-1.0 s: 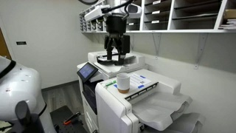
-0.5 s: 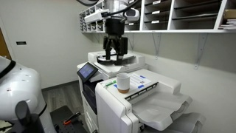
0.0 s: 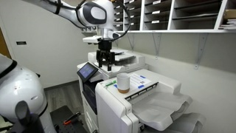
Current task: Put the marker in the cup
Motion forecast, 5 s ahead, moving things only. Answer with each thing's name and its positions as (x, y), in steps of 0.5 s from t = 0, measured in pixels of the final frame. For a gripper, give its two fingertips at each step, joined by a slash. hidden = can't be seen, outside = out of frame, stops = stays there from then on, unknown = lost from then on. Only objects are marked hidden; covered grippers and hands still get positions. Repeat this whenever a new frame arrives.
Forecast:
green and white marker: (110, 84) (110, 84) (110, 84) (110, 84) (110, 84) (112, 79) (115, 75) (115, 70) (119, 67) (122, 65) (125, 63)
gripper: (109, 71)/(101, 67) (109, 81)/(100, 77) (109, 86)/(101, 83) (109, 86)/(102, 83) (111, 85)/(106, 83) (112, 83)/(110, 82) (117, 76)/(115, 76) (115, 71)/(114, 72) (120, 68)/(120, 68) (123, 66)/(123, 66) (126, 64)/(127, 63)

